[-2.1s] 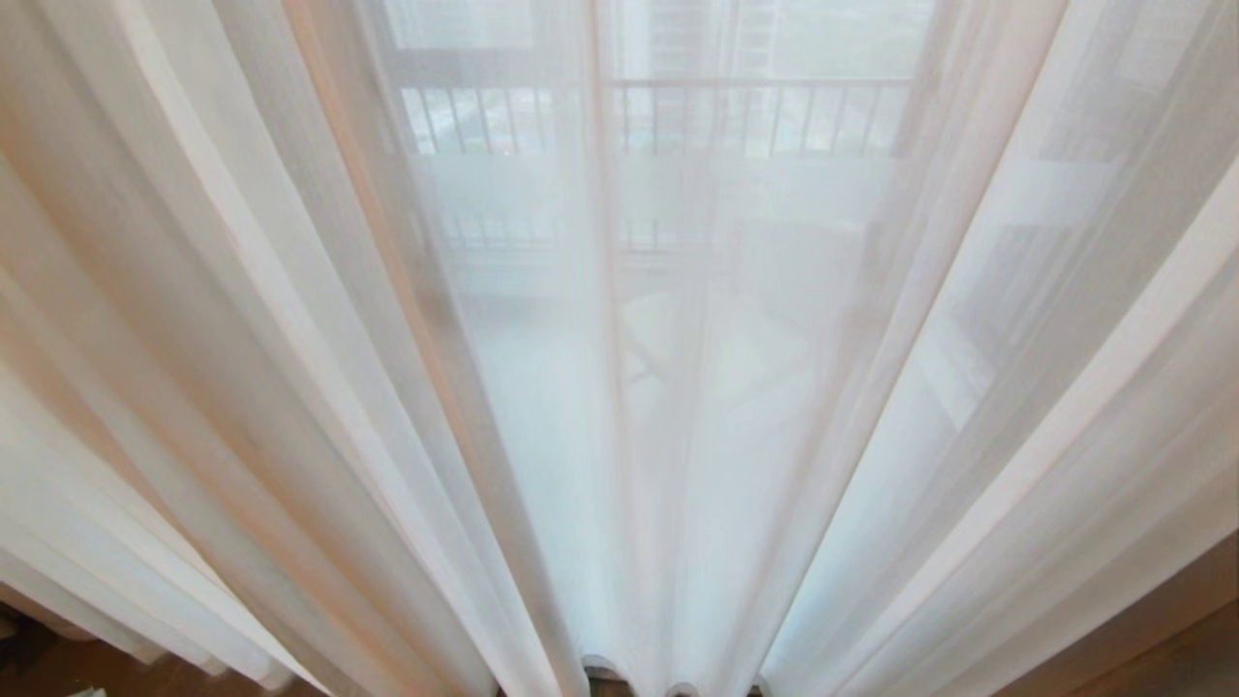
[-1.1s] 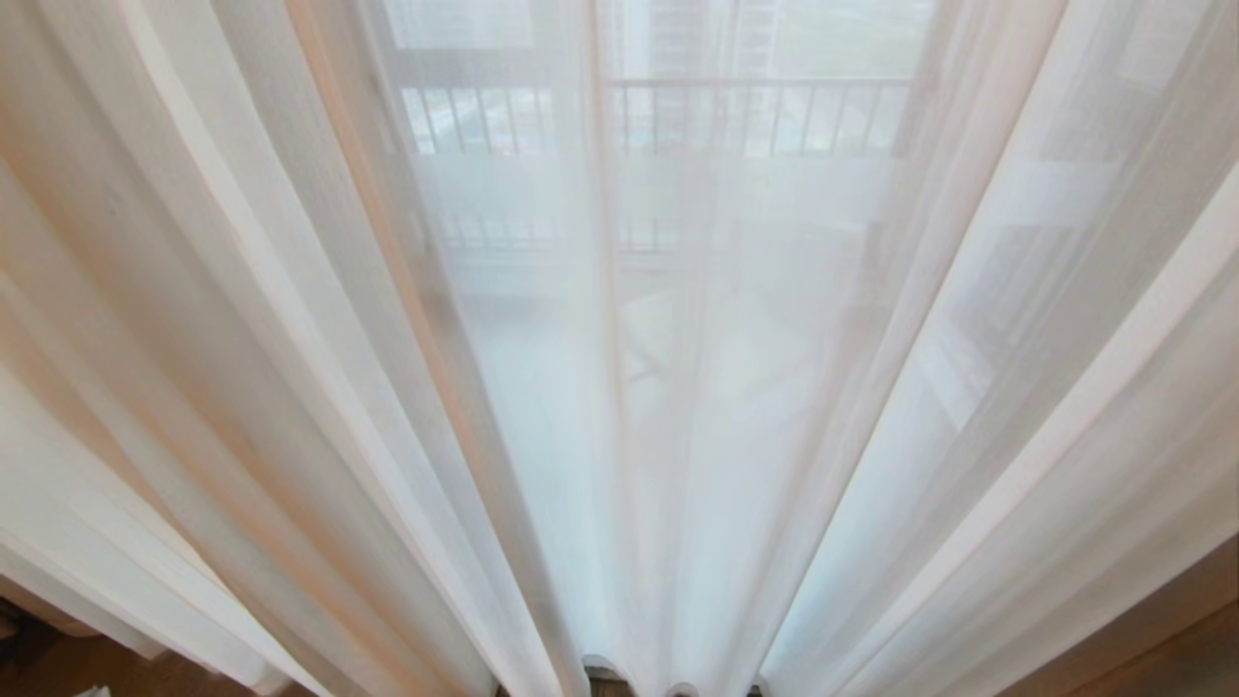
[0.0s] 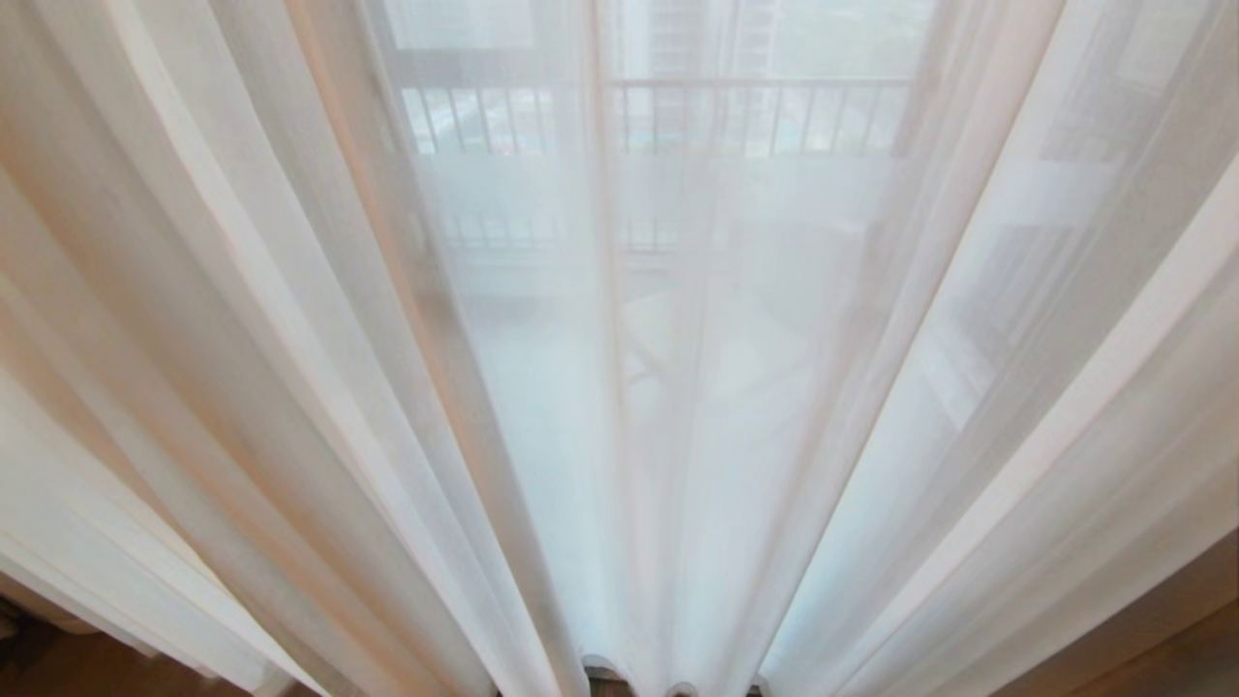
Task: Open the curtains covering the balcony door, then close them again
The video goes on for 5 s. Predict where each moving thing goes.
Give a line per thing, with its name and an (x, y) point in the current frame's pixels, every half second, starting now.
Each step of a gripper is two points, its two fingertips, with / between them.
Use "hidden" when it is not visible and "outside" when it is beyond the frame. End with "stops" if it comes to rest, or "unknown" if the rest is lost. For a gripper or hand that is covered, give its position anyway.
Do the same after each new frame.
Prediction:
brown blackout curtain: (8, 623) (8, 623) (8, 623) (11, 628) (20, 633) (31, 629) (41, 628) (51, 628) (62, 623) (73, 618) (81, 614)

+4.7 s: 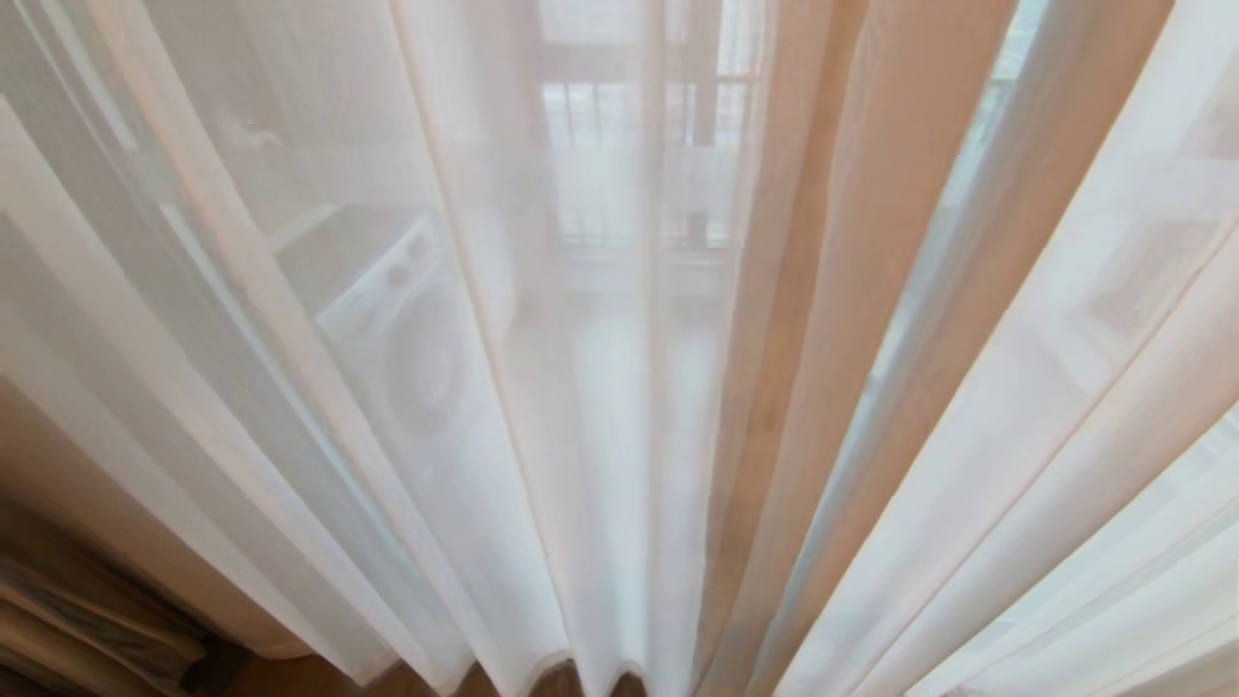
brown blackout curtain: (77, 616) (85, 612) (92, 605) (99, 597) (105, 590) (109, 583) (113, 576) stops

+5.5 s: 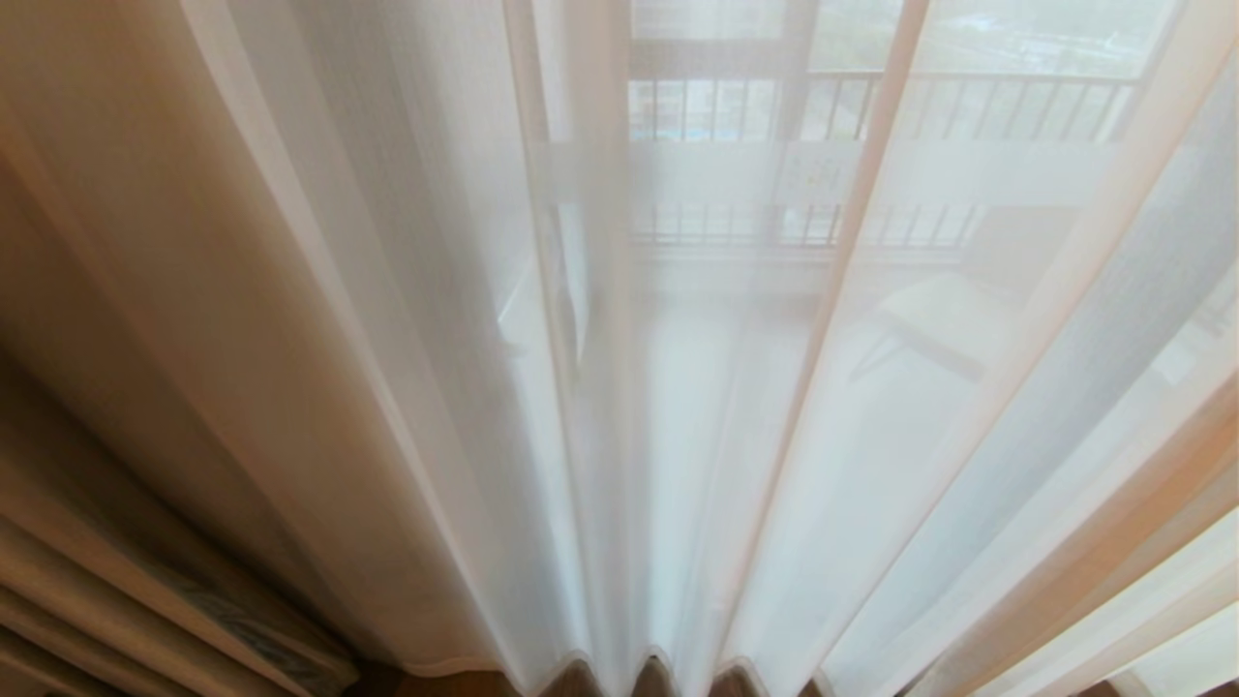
brown blackout curtain: (116, 571) (116, 571) (116, 571) (116, 571) (116, 571) (117, 570) (120, 565) (126, 555) (130, 540) (134, 520) (141, 497)

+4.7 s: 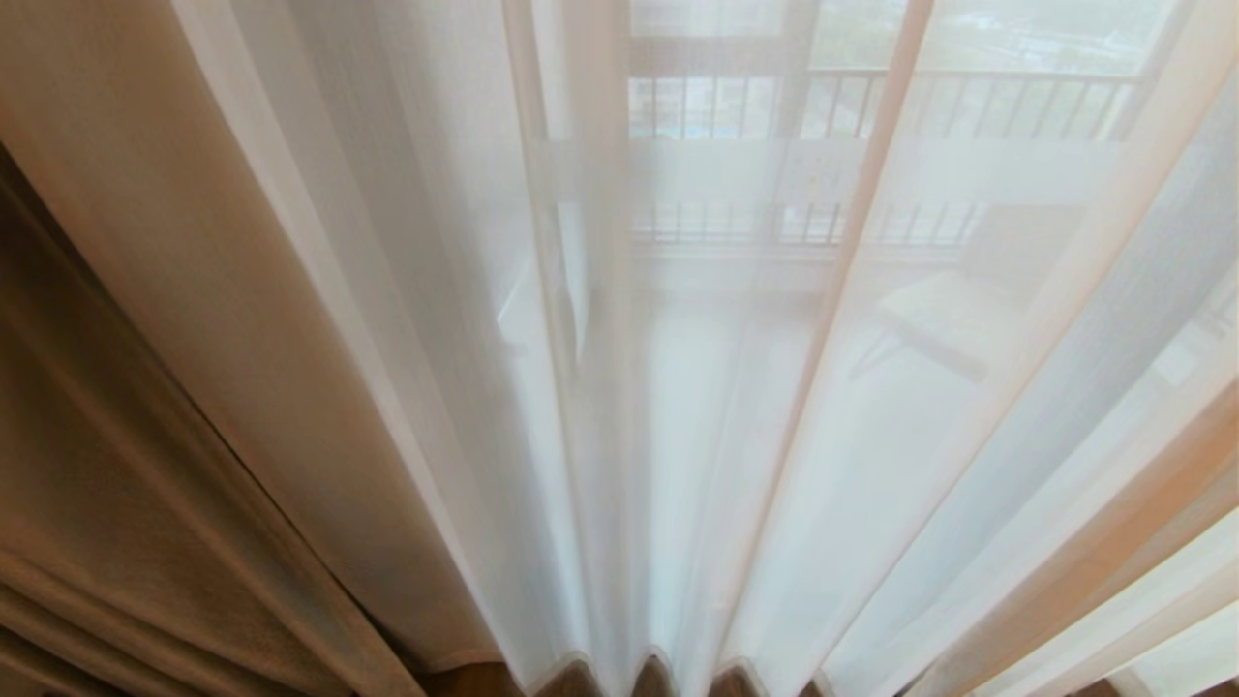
brown blackout curtain: (137, 503) (145, 491) (152, 479) (165, 441) (193, 405) (223, 393) (242, 380) (257, 373) (238, 386) (209, 398) (206, 397)
robot's left gripper: outside outside outside (57, 5)/(61, 3) outside outside (358, 23)/(361, 21) (392, 43)/(396, 41) (303, 26)/(307, 24) (189, 24)/(193, 22) (179, 33)/(192, 28)

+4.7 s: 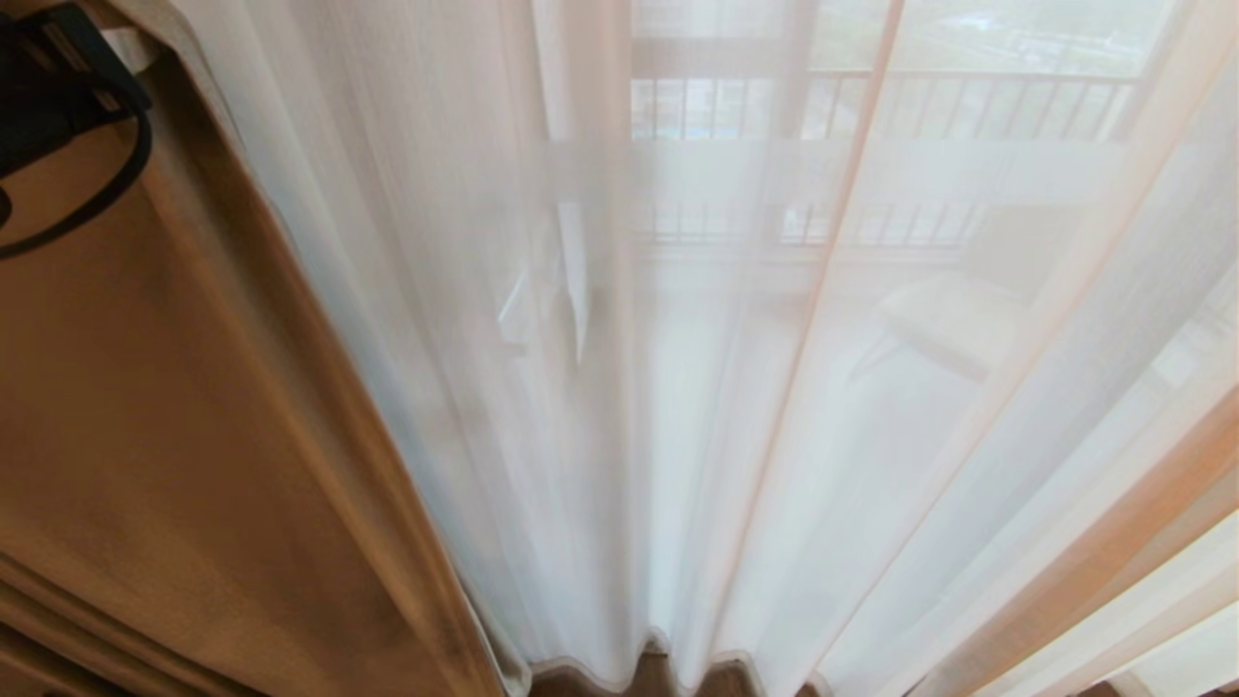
brown blackout curtain: (199, 401) (209, 395) (219, 390) (229, 381) (265, 361) (356, 342) (438, 334) (521, 326) (551, 330) (577, 335) (602, 340)
brown blackout curtain: hidden hidden hidden (1218, 686) (1210, 683) (1203, 679) (1191, 671) (1178, 663) stops
robot's left gripper: (181, 28)/(185, 26) (168, 41)/(206, 28) (124, 77)/(207, 49) (11, 124)/(116, 86) outside outside (9, 321)/(12, 320) (57, 459)/(61, 459) (82, 631)/(86, 631) outside outside

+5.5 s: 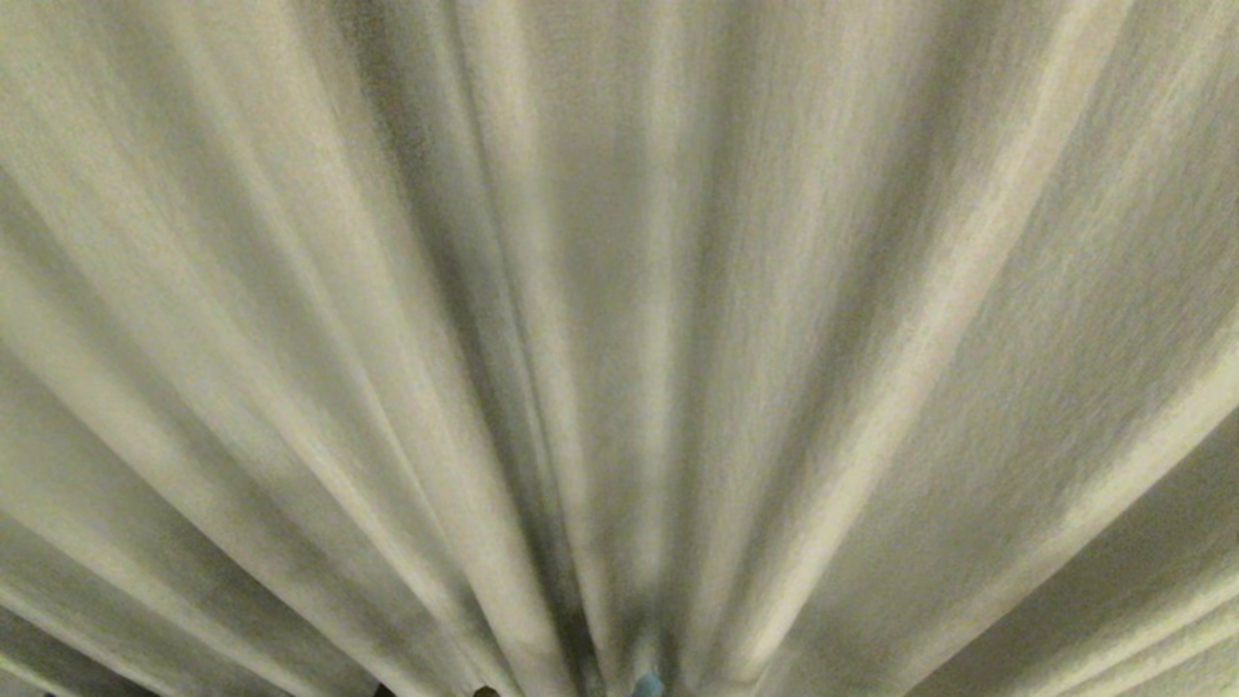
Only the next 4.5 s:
brown blackout curtain: (616, 345) (619, 348) (619, 348) (619, 348) (614, 347) (599, 343) (585, 337) (543, 328) (485, 327) (430, 333)
brown blackout curtain: (1200, 672) (1204, 675) (1204, 676) (1204, 676) (1193, 666) (1164, 637) (1138, 604) (1109, 526) (1082, 437) (1045, 383)

